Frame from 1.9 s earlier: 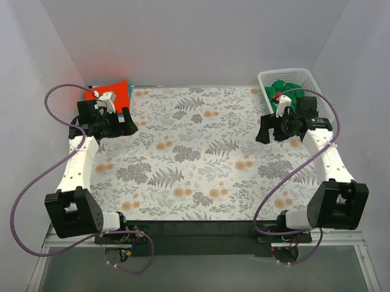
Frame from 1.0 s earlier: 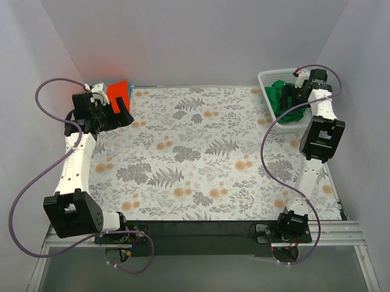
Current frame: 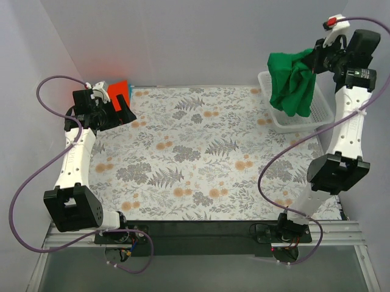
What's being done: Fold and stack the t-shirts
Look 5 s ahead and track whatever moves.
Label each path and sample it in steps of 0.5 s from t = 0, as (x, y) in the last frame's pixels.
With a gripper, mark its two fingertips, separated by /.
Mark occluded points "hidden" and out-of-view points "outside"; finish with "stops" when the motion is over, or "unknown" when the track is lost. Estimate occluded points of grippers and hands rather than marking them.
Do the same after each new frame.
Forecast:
green t-shirt: (292, 82) (237, 135) (212, 158) (212, 158) (209, 156) (198, 158) (191, 160) (191, 160) (191, 160) (185, 161) (186, 172)
robot's left gripper: (125, 125)/(135, 108) (125, 122)/(135, 104) (155, 148)/(166, 142) (167, 185)/(175, 185) (145, 167)/(145, 167) (123, 165)/(123, 165) (123, 151)/(133, 152) (143, 145)/(153, 142) (153, 140)/(153, 140) (125, 139)/(125, 139) (118, 172)/(118, 172)
robot's right gripper: (305, 58)/(305, 57) (234, 103)/(244, 85) (237, 154)/(246, 144) (248, 180)/(257, 172) (260, 167)/(260, 167) (270, 161)/(270, 161) (261, 163)/(268, 159) (255, 158)/(263, 154) (258, 159)/(258, 159) (265, 163)/(265, 163) (270, 170)/(270, 170)

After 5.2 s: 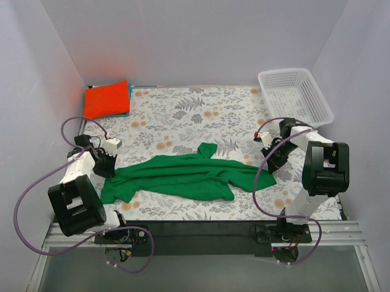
robot's left gripper: (119, 176)/(119, 176) (123, 147)/(135, 143) (177, 135)/(188, 132) (203, 148)/(204, 148) (163, 115)/(163, 115) (201, 145)/(212, 144) (200, 123)/(208, 121) (207, 134)/(217, 136) (211, 137)/(214, 138) (190, 128)/(190, 128) (190, 128)/(190, 128)
robot's right gripper: (270, 172)/(270, 172) (269, 172)/(274, 167) (270, 180)/(274, 177) (271, 180)/(271, 180) (261, 172)/(261, 172) (266, 180)/(266, 180) (268, 184)/(268, 184) (268, 183)/(268, 183) (267, 176)/(267, 176) (258, 166)/(268, 160) (260, 172)/(265, 170)

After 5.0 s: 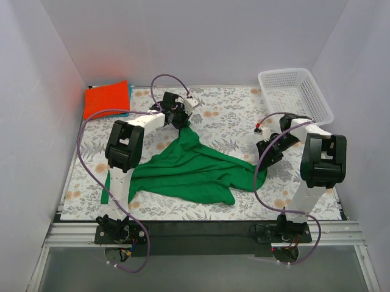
green t-shirt: (185, 172) (185, 171) (188, 163) (196, 122) (187, 89) (196, 118) (204, 152) (197, 151) (191, 149) (189, 150) (190, 152)
robot's left gripper: (190, 128)/(190, 128) (190, 128)/(190, 128) (165, 118)/(165, 118) (123, 64)/(123, 64) (83, 52)/(83, 52) (35, 64)/(35, 64) (97, 116)/(97, 116) (109, 138)/(109, 138) (116, 108)/(116, 108) (125, 112)/(125, 112) (122, 115)/(122, 115)
robot's right gripper: (259, 170)/(264, 168) (261, 176)/(265, 175) (268, 148)/(268, 148) (278, 80)/(278, 80) (307, 62)/(307, 62) (349, 45)/(349, 45) (266, 70)/(266, 70) (239, 92)/(239, 92) (241, 88)/(241, 88) (245, 90)/(245, 90) (245, 95)/(245, 95)

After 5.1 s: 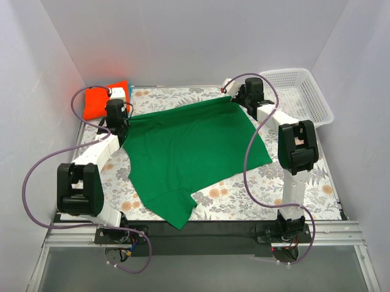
green t-shirt: (190, 153) (193, 158) (193, 160) (191, 160) (188, 162) (183, 167) stops
robot's left gripper: (122, 116)/(122, 116) (132, 142)/(134, 140) (116, 139)/(123, 132) (129, 145)/(132, 141) (127, 135)/(127, 135) (122, 133)/(127, 129) (127, 138)/(133, 131) (130, 144)/(136, 137) (132, 149)/(138, 143) (131, 150)/(136, 144) (132, 141)/(132, 141)
robot's right gripper: (245, 95)/(245, 95) (246, 100)/(246, 100) (244, 122)/(250, 109) (247, 142)/(248, 139) (245, 164)/(245, 162) (237, 177)/(239, 171) (242, 151)/(245, 145) (244, 151)/(247, 145) (246, 152)/(248, 147) (247, 150)/(247, 149) (248, 148)/(248, 148)

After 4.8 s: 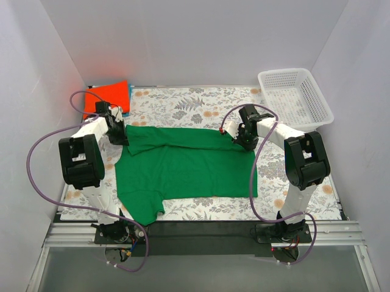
green t-shirt: (183, 167) (183, 165) (183, 156) (183, 156) (183, 160) (183, 163) (183, 165) stops
robot's left gripper: (133, 142)/(133, 142) (126, 112)/(126, 112) (127, 95)/(127, 95) (132, 96)/(132, 96) (136, 108)/(136, 108) (133, 117)/(133, 117) (135, 135)/(135, 135) (135, 146)/(135, 146) (131, 135)/(131, 135) (134, 155)/(134, 155) (136, 160)/(136, 160)
robot's right gripper: (247, 149)/(247, 149) (249, 125)/(249, 125) (249, 107)/(249, 107) (249, 103)/(249, 103) (250, 112)/(250, 112) (250, 119)/(250, 119) (250, 127)/(250, 127) (250, 130)/(250, 130) (250, 131)/(250, 131) (250, 137)/(250, 137) (250, 140)/(250, 140)

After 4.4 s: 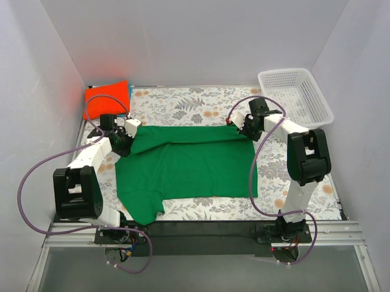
robot's left gripper: (134, 155)/(134, 155) (136, 160)/(136, 160) (131, 153)/(137, 152) (144, 139)/(149, 136) (154, 141)/(159, 138) (158, 140)/(161, 139) (164, 147)/(164, 147) (163, 159)/(168, 157) (131, 117)/(138, 110) (129, 122)/(136, 115) (131, 126)/(136, 119)
robot's right gripper: (250, 137)/(250, 137) (250, 140)/(250, 140) (248, 140)/(251, 134) (242, 133)/(244, 130) (243, 138)/(245, 136) (244, 139)/(246, 137) (244, 139)/(246, 137) (244, 135)/(246, 133) (241, 117)/(245, 113) (243, 124)/(248, 120) (244, 129)/(251, 124)

